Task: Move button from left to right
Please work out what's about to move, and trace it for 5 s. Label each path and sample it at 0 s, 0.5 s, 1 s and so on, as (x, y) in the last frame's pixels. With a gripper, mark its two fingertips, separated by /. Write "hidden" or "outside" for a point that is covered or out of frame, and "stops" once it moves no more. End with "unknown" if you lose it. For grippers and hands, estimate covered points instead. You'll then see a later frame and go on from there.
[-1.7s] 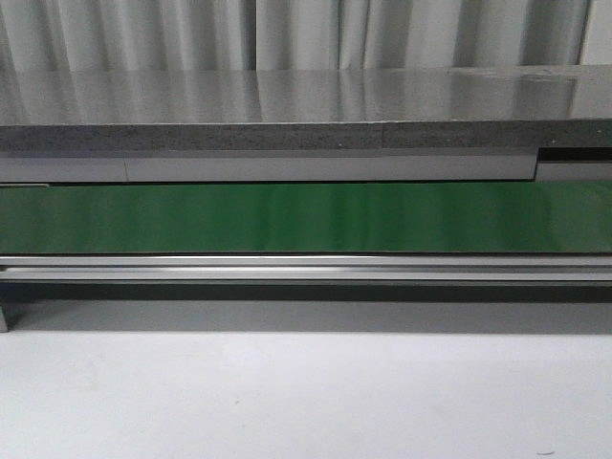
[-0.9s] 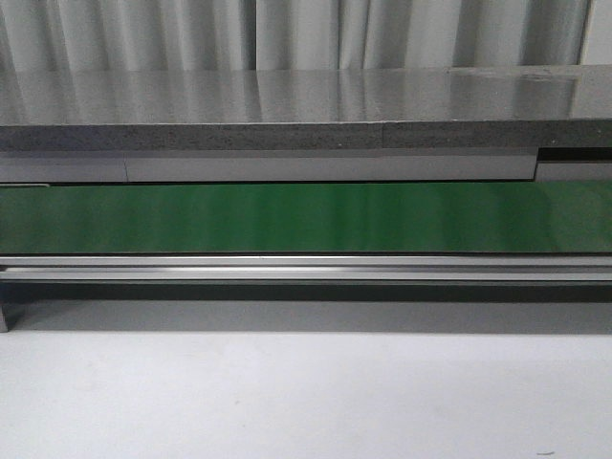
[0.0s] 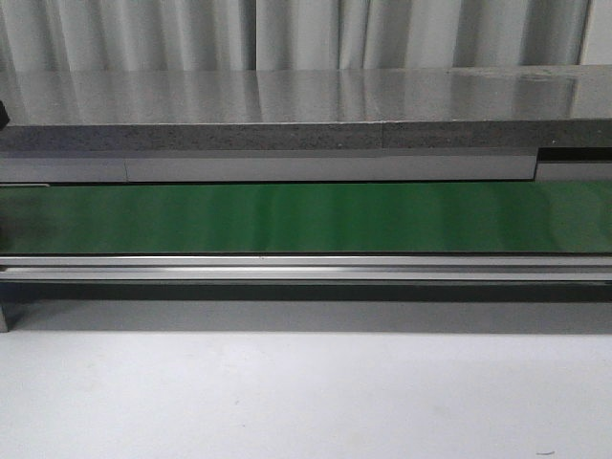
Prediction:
black push button with yellow cap: hidden (10, 203) (30, 212) (71, 212) (116, 212) (163, 212) (208, 212) (253, 211) (299, 211) (347, 211) (395, 211)

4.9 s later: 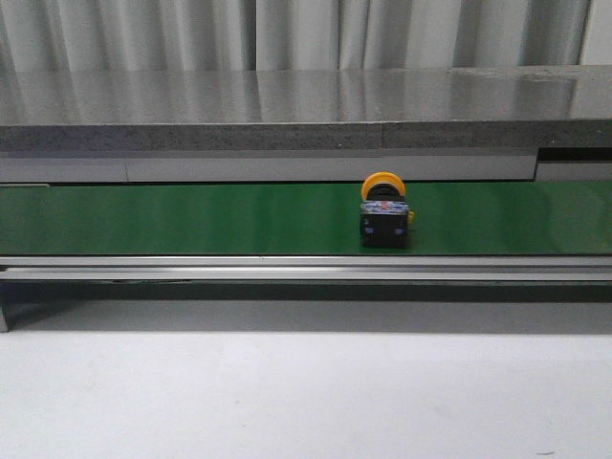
black push button with yellow cap: (385, 211) (433, 211) (482, 210) (532, 208) (545, 204) (608, 105) hidden hidden hidden hidden hidden
robot's right gripper: outside outside (494, 144)/(558, 151) (488, 212)/(549, 212) (506, 215)/(550, 213) (590, 131)/outside outside outside outside outside outside

